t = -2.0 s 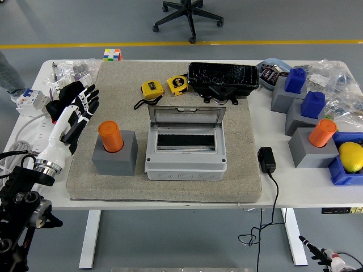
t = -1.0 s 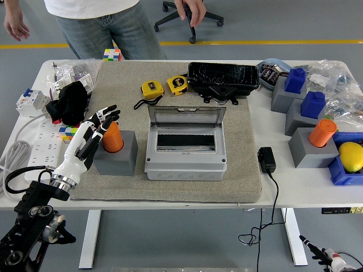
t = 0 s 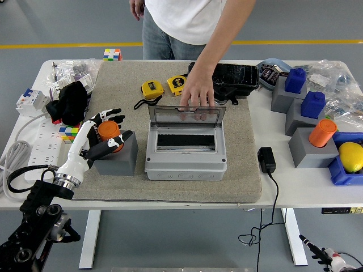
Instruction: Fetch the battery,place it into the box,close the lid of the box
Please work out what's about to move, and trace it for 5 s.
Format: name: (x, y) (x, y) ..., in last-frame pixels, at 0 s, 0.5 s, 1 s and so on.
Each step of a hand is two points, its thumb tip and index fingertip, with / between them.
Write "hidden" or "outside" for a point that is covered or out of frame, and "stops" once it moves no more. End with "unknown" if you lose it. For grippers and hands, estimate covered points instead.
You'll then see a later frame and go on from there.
left robot hand: (131, 133)/(120, 110) (135, 136)/(123, 114) (139, 135)/(126, 112) (140, 136)/(128, 113) (141, 135)/(129, 114) (143, 137)/(131, 120) (143, 138)/(129, 127) (141, 137)/(126, 128) (138, 134)/(123, 126) (137, 131)/(120, 125) (137, 124)/(120, 122)
human hand on the left: (143, 12)/(142, 18) (137, 24)/(136, 32) (134, 37)/(131, 41) (139, 20)/(137, 25) (141, 22)/(140, 26) (146, 23)/(145, 27) stops

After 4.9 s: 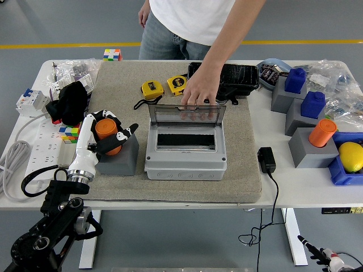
orange cylindrical battery: (109, 137) (107, 131) (106, 112) (139, 118) (167, 143) (185, 148) (194, 142) (195, 135) (196, 133) stops
left robot hand: (137, 125)/(121, 123) (136, 118)/(119, 116) (140, 105)/(121, 101) (171, 132)/(159, 110) (192, 162)/(190, 136) (207, 168)/(208, 140) (215, 161)/(216, 133) (216, 154)/(216, 126) (217, 151)/(216, 123) (216, 149)/(215, 121) (222, 149)/(214, 121)

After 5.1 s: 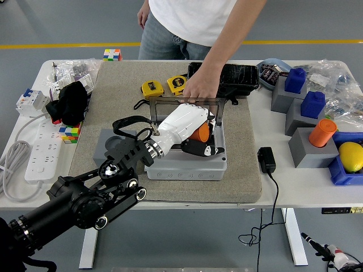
orange cylindrical battery: (193, 133) (193, 134) (193, 138) (194, 137) (188, 142) (188, 141) (188, 141) (189, 141) stops
left robot hand: (223, 150)/(214, 121) (225, 153)/(214, 124) (226, 158)/(214, 126) (227, 156)/(215, 125) (228, 156)/(218, 126) (228, 151)/(226, 112) (232, 151)/(230, 106) (225, 149)/(221, 109) (216, 148)/(212, 109) (198, 143)/(192, 105) (188, 135)/(179, 95)
human hand on the left: (143, 24)/(143, 29) (143, 24)/(143, 29) (143, 24)/(143, 29) (143, 24)/(143, 29) (143, 24)/(143, 29) (143, 24)/(143, 29) (143, 24)/(143, 29) (143, 24)/(142, 29) (143, 24)/(142, 29) (144, 22)/(144, 27) (148, 18)/(147, 22)
human hand on the right: (185, 103)/(184, 118) (185, 103)/(184, 118) (185, 103)/(184, 118) (185, 103)/(184, 118) (185, 103)/(184, 118) (185, 102)/(184, 117) (185, 101)/(184, 117) (186, 101)/(184, 116) (190, 98)/(189, 113) (200, 96)/(201, 108) (189, 129)/(189, 147)

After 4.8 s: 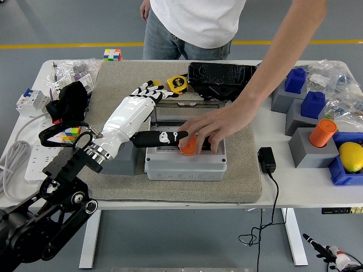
orange cylindrical battery: (188, 143) (192, 144) (197, 141) stops
transparent hinged lid: (187, 113) (187, 114) (187, 117) (187, 118) (186, 119) (185, 125) (183, 137) stops
left robot hand: (187, 134)/(178, 95) (190, 137)/(181, 96) (191, 137)/(181, 97) (187, 145)/(178, 106) (182, 152)/(174, 113) (175, 163)/(168, 124) (169, 168)/(163, 129) (164, 141)/(155, 102) (144, 96)/(138, 66) (100, 63)/(112, 48) (94, 68)/(112, 60)
right robot hand: (317, 256)/(304, 235) (316, 254)/(303, 233) (316, 255)/(303, 234) (317, 255)/(304, 235) (319, 256)/(306, 235) (325, 256)/(311, 235) (328, 255)/(315, 234) (325, 255)/(311, 233) (325, 250)/(311, 229) (327, 250)/(312, 230) (330, 260)/(316, 238)
human hand on the left: (146, 18)/(146, 22) (150, 18)/(149, 22) (145, 21)/(145, 25) (140, 26)/(139, 30) (137, 30)/(136, 34) (136, 30)/(135, 34) (134, 28)/(133, 32) outside outside outside outside
human hand on the right: (180, 130)/(181, 146) (202, 127)/(201, 150) (183, 94)/(180, 105) (182, 96)/(179, 109) (180, 98)/(179, 113) (177, 97)/(177, 115) (175, 95)/(177, 117) (128, 45)/(122, 56) outside outside outside

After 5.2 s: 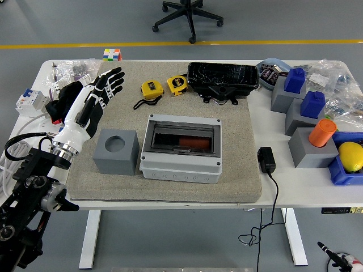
left robot hand: (104, 76)/(120, 69) (100, 76)/(117, 70) (97, 74)/(114, 69) (92, 70)/(110, 66) (74, 67)/(102, 64) (71, 66)/(99, 62) (67, 63)/(96, 60) (68, 63)/(97, 59) (71, 64)/(99, 61) (74, 66)/(102, 63) (73, 65)/(102, 62)
right robot hand: (332, 265)/(318, 243) (330, 264)/(316, 242) (329, 263)/(315, 241) (328, 263)/(314, 241) (326, 262)/(313, 241) (326, 262)/(313, 240) stops

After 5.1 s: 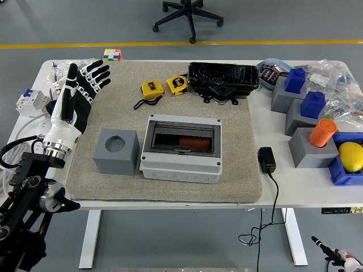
transparent hinged lid: (182, 139) (182, 139) (182, 139) (182, 139) (182, 139) (182, 129) (182, 101) (185, 40) hidden hidden hidden
light gray box cover: (181, 144) (181, 144) (181, 144) (181, 144) (181, 144) (181, 136) (181, 109) (183, 38) (183, 3) (170, 8) (139, 7)
left robot hand: (73, 65)/(102, 62) (72, 63)/(101, 61) (71, 63)/(100, 60) (60, 61)/(89, 59) (38, 55)/(61, 55) (21, 59)/(33, 60) (0, 66)/(5, 64) (0, 68)/(2, 65) (0, 69)/(6, 67) (0, 70)/(9, 68) (0, 71)/(11, 69)
human hand on the left: outside outside outside outside (89, 26)/(92, 39) (140, 65)/(126, 82) (169, 79)/(145, 98) (144, 21)/(162, 32) (136, 4)/(164, 14) (134, 11)/(155, 12) (115, 10)/(132, 26)
human hand on the right: outside outside outside outside outside (204, 45)/(218, 60) (206, 84)/(223, 109) (222, 22)/(209, 42) (221, 0)/(203, 12) (214, 60)/(207, 69) (190, 147)/(199, 156)

